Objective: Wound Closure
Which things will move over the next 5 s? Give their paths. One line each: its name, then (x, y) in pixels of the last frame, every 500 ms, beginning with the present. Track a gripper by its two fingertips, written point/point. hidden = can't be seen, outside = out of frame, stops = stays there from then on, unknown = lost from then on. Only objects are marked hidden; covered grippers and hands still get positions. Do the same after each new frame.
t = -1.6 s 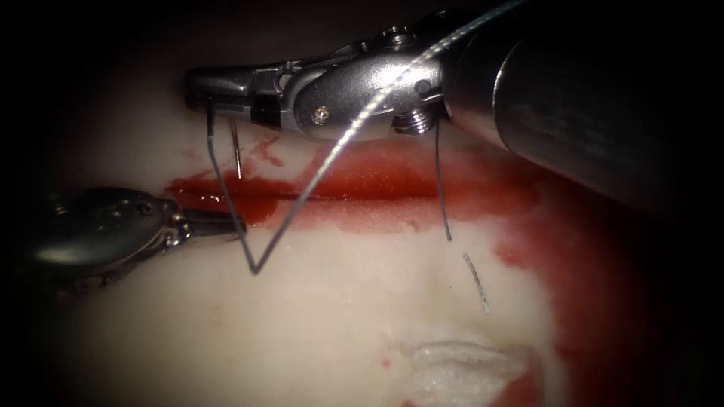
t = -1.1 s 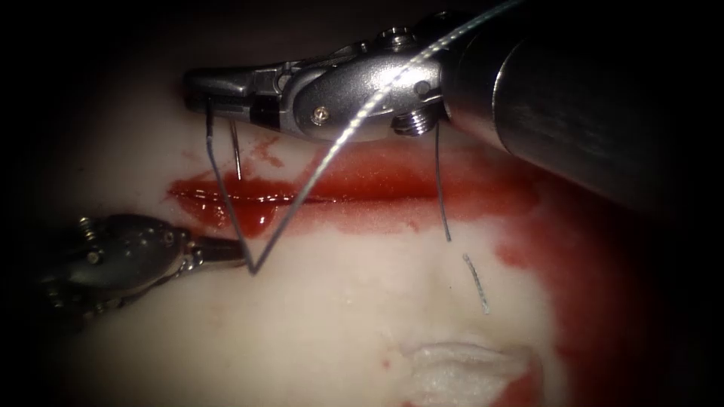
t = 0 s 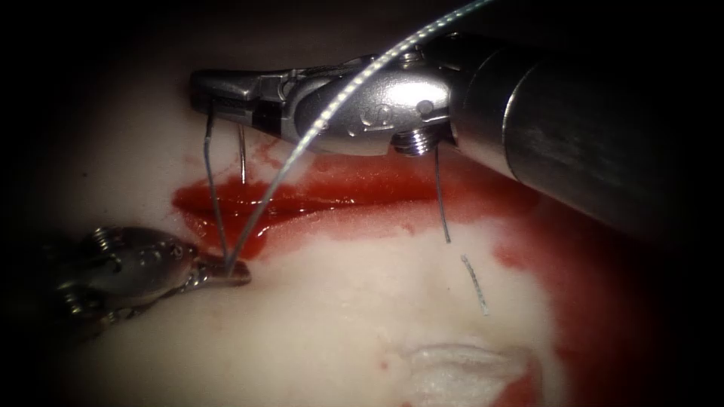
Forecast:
curved suture needle: (235, 131) (236, 133) (236, 134) (237, 125) (238, 109) (229, 115) (217, 126) (218, 130) (221, 133) (224, 136) (221, 140)
braided suture thread: (356, 102) (352, 99) (347, 97) (351, 98) (360, 101) (357, 104) (352, 107) (357, 112) (365, 118) (373, 124) (370, 124)
right gripper: (191, 79)/(192, 102) (194, 81)/(194, 103) (196, 83)/(196, 105) (194, 74)/(194, 95) (189, 57)/(189, 77) (178, 61)/(179, 82) (166, 70)/(168, 93) (162, 77)/(165, 99) (160, 83)/(163, 105) (157, 89)/(162, 111) (154, 93)/(158, 115)

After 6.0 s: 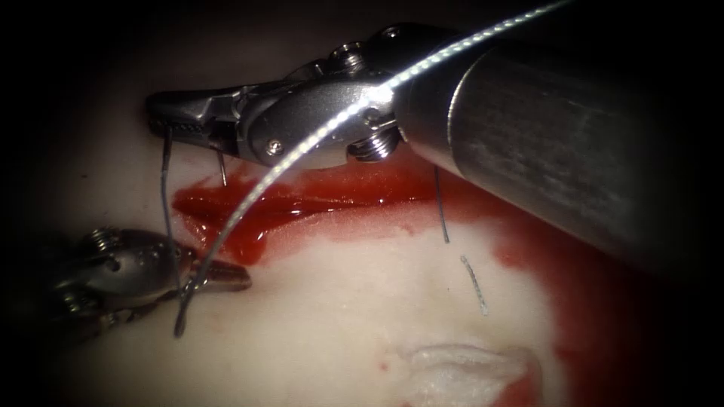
curved suture needle: (216, 148) (219, 155) (223, 161) (225, 162) (225, 174) (225, 197) (230, 210) (233, 217) stops
braided suture thread: (362, 124) (353, 106) (343, 87) (339, 76) (354, 72) (380, 68) (388, 68) stops
left gripper: (249, 276)/(248, 285) (248, 277)/(247, 286) (248, 278)/(247, 287) (246, 284)/(245, 292) (245, 287)/(244, 295) (244, 287)/(243, 295) (216, 288)/(216, 298) (206, 281)/(206, 291) (233, 261)/(232, 270) (245, 250)/(243, 258) (247, 245)/(245, 252)
right gripper: (147, 102)/(150, 123) (156, 101)/(158, 123) (166, 101)/(166, 122) (172, 95)/(171, 117) (178, 101)/(176, 122) (187, 116)/(184, 136) (199, 138)/(193, 157) (207, 153)/(198, 170) stops

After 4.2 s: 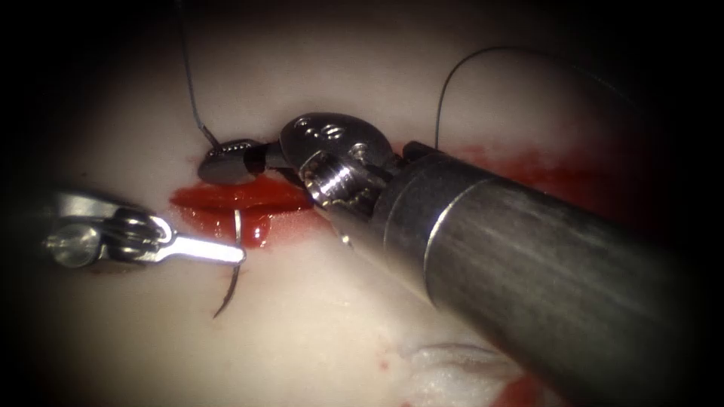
curved suture needle: (234, 217) (235, 216) (235, 220) (227, 243) (211, 291) (185, 320) (169, 328) (157, 262) (141, 227) (99, 189) (100, 141)
braided suture thread: (390, 68) (390, 68) (395, 69) (420, 72) (433, 84) (436, 99) (436, 104) (419, 113) (402, 124) (402, 148) (402, 162)
left gripper: (244, 253)/(242, 261) (246, 248)/(244, 256) (245, 250)/(242, 258) (229, 280)/(224, 294) (199, 332)/(192, 349) (160, 362)/(152, 376) (149, 358)/(143, 369) (148, 293)/(141, 302) (137, 254)/(132, 263) (103, 192)/(100, 202) (77, 161)/(74, 171)
right gripper: (208, 155)/(198, 173) (208, 154)/(198, 172) (211, 145)/(199, 169) (224, 108)/(206, 161) (230, 86)/(209, 152) (217, 89)/(205, 125) (189, 124)/(187, 140) (179, 184)/(179, 200) (183, 243)/(187, 259) (223, 303)/(229, 318) (315, 321)/(322, 336)

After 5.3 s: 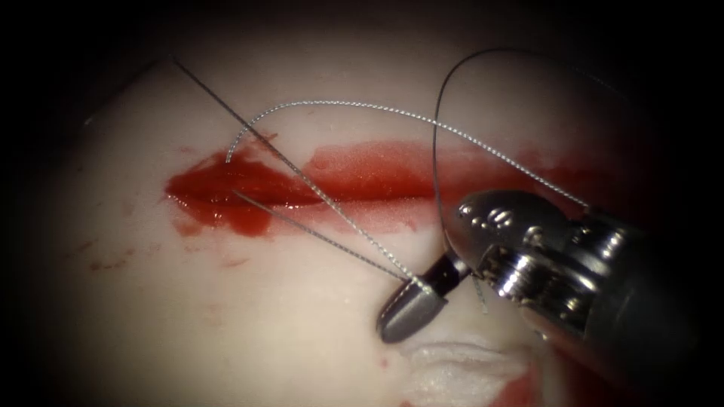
curved suture needle: (106, 111) (119, 136) (158, 198) (134, 179) (130, 168) (130, 166) (129, 164) (127, 158) (125, 153) stops
braided suture thread: (402, 170) (407, 175) (430, 206) (419, 203) (408, 203) (399, 201) (404, 199) (424, 202) (444, 206) (452, 207) (439, 208)
left gripper: (62, 147)/(60, 156) (88, 161)/(86, 168) (138, 205)/(135, 214) (119, 185)/(115, 196) (113, 177)/(110, 186) (112, 177)/(110, 186) (111, 176)/(109, 185) (107, 172)/(105, 181) (102, 169)/(100, 177) stops
right gripper: (379, 324)/(386, 340) (416, 333)/(424, 347) (297, 203)/(302, 218) (283, 180)/(267, 246) (250, 209)/(240, 253) (248, 206)/(237, 247) (288, 229)/(286, 248) (415, 246)/(413, 283) (542, 262)/(541, 317) (496, 213)/(484, 282) (341, 194)/(332, 253)

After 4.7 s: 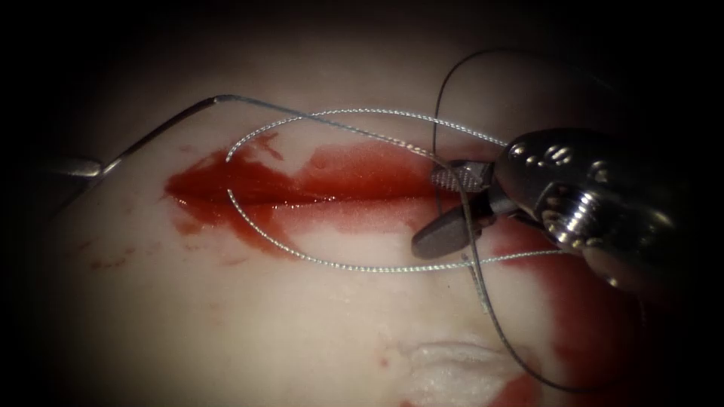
braided suture thread: (452, 207) (430, 209) (424, 206) (419, 203) (424, 203) (438, 202) (448, 204) (453, 203) (455, 197) (454, 198) (449, 201)
right gripper: (431, 176)/(413, 250) (282, 206)/(278, 254) (266, 215)/(263, 244) (255, 223)/(251, 237) (283, 228)/(280, 241) (350, 236)/(348, 252) (438, 249)/(437, 265) (533, 249)/(533, 264) (642, 224)/(640, 249) (614, 179)/(607, 236) (487, 176)/(478, 244)

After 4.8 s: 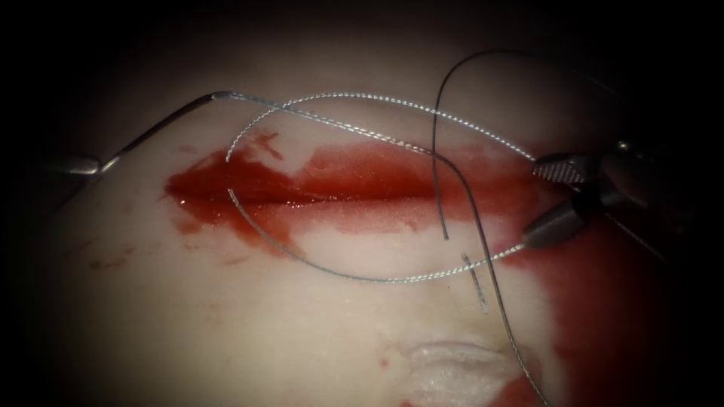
braided suture thread: (452, 201) (443, 201) (434, 201) (430, 197) (430, 191) (433, 189) (437, 188) (440, 187) (441, 196) (437, 201) (431, 203)
right gripper: (534, 168)/(524, 242) (417, 187)/(410, 247) (300, 205)/(296, 252) (257, 219)/(254, 251) (263, 230)/(261, 246) (375, 229)/(374, 243) (514, 226)/(513, 240) (652, 223)/(652, 237) (679, 202)/(675, 245) (582, 194)/(577, 257) (420, 196)/(420, 272)

